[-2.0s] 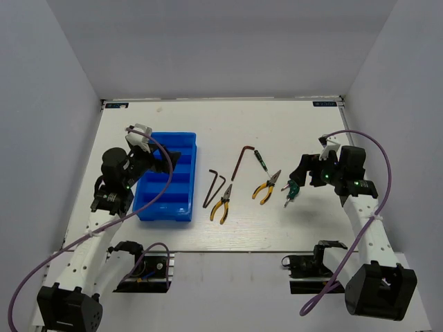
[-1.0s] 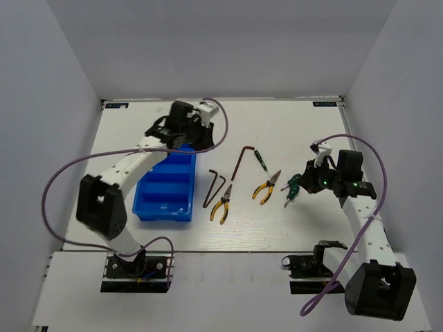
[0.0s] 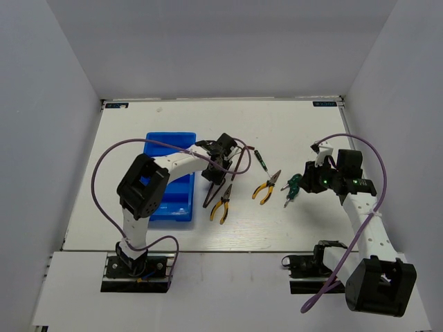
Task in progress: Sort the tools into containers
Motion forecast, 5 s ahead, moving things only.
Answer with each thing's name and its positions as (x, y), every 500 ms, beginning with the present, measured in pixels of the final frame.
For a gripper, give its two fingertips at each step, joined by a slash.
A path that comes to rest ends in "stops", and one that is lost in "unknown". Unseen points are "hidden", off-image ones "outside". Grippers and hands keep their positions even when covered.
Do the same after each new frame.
medium brown hex key: (210, 187) (210, 187) (208, 187) (213, 169) hidden hidden hidden hidden hidden hidden hidden
robot's left gripper: (211, 180)/(217, 184) (212, 181)/(215, 182) (215, 182)/(215, 183) (222, 162)/(223, 163) (204, 127)/(205, 127) (173, 126)/(174, 127) (173, 124)/(174, 125) (181, 133)/(181, 134) (179, 132)/(181, 138) (184, 127)/(184, 127) (222, 166)/(229, 178)

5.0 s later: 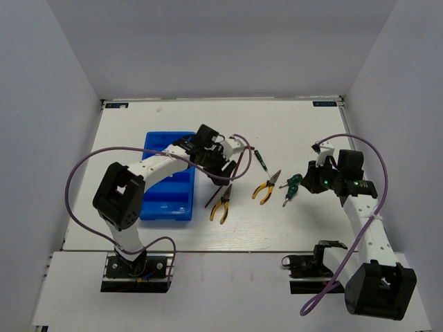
large brown hex key: (241, 161) (241, 161) (241, 161) (241, 161) (240, 162) (232, 159) hidden hidden hidden hidden hidden
robot's left gripper: (221, 172)/(228, 183) (236, 153)/(242, 158) (238, 159)/(244, 163) (236, 161)/(242, 165) (239, 162)/(241, 163) (231, 160)/(233, 161) (211, 130)/(213, 131) (179, 131)/(179, 133) (167, 129)/(168, 131) (168, 129)/(170, 130) (169, 132)/(170, 134)

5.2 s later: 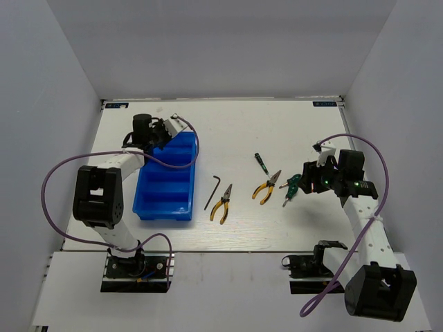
robot's left gripper: (169, 132)/(170, 133) (167, 135)/(168, 136) (165, 130)/(172, 137) (186, 121)/(187, 121) (213, 171)/(220, 175) (168, 142)/(184, 144) (148, 148)/(173, 149) (135, 154)/(161, 153) stops
robot's right gripper: (298, 183)/(310, 180) (298, 183)/(311, 180) (299, 183)/(311, 180) (291, 188)/(305, 182) (269, 156)/(283, 150) (234, 168)/(234, 166) (226, 178)/(222, 175) (214, 191)/(210, 188) (216, 191)/(212, 189) (217, 191)/(214, 190) (217, 192)/(216, 192)

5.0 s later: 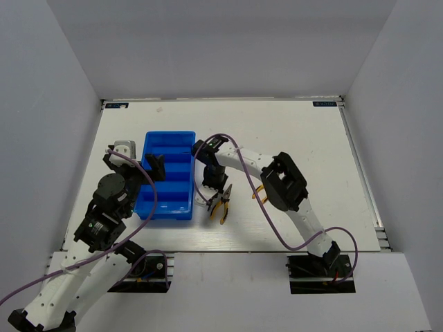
small brown hex key: (214, 193) (215, 187) (217, 180) (218, 174) hidden hidden hidden (175, 151) stops
robot's left gripper: (136, 154)/(162, 155) (136, 154)/(162, 154) (134, 155)/(160, 155) (131, 156)/(157, 156) (131, 155)/(157, 155) (132, 155)/(158, 155) (137, 154)/(159, 155) (210, 160)/(216, 164) (219, 187)/(226, 191) (215, 203)/(223, 209) (215, 207)/(216, 208)
robot's right gripper: (217, 192)/(216, 191) (215, 191)/(215, 191) (219, 187)/(219, 187) (220, 154)/(220, 154) (193, 134)/(193, 134) (175, 140)/(175, 140) (174, 139)/(174, 136) (218, 117)/(229, 103) (286, 172)/(286, 172) (290, 176)/(291, 176) (292, 174)/(293, 174)

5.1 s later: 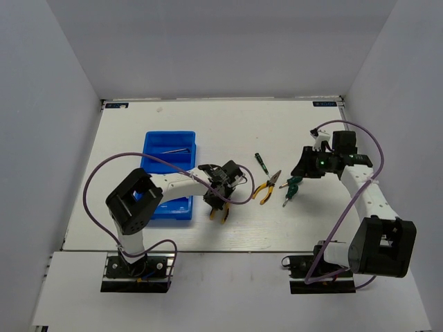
yellow and black pliers: (222, 204) (213, 172) (189, 149) (169, 149) (164, 152) (167, 155) (169, 162) (170, 166) stops
robot's left gripper: (216, 208)/(216, 208) (213, 167)/(214, 167) (177, 158)/(178, 158) (165, 158)/(165, 157) (165, 158)/(165, 157) (165, 162)/(168, 157) (162, 159)/(169, 147) (200, 126)/(202, 125) (252, 181)/(258, 188) (260, 179)/(266, 186) (259, 185)/(259, 186)
robot's right gripper: (291, 173)/(296, 173) (290, 174)/(296, 174) (289, 174)/(295, 174) (289, 173)/(296, 173) (290, 173)/(296, 173) (291, 172)/(296, 172) (290, 172)/(296, 172) (293, 176)/(297, 177) (304, 178)/(305, 178) stops

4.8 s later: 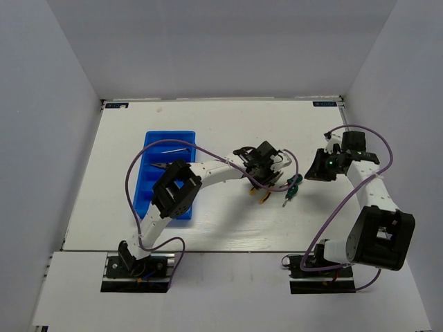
yellow and black pliers: (266, 187) (259, 180) (217, 158) (177, 139) (171, 134) (171, 141) (170, 146) (170, 151) (172, 163) stops
thin green and black screwdriver: hidden hidden (247, 183) (242, 192) (242, 196) stops
robot's left gripper: (258, 181)/(262, 187) (254, 186)/(254, 186) (210, 147)/(211, 148) (163, 134)/(164, 135) (161, 133)/(161, 133) (163, 143)/(163, 143) (162, 145)/(162, 145) (161, 149)/(162, 150) (159, 143)/(163, 149) (167, 131)/(167, 131) (165, 148)/(187, 155)
robot's right gripper: (306, 177)/(307, 177) (301, 175)/(312, 178) (300, 174)/(311, 177) (299, 174)/(310, 177) (299, 173)/(309, 176) (301, 174)/(311, 177) (303, 173)/(313, 177) (304, 172)/(313, 177) (304, 172)/(313, 177) (305, 175)/(305, 175) (256, 185)/(257, 182)

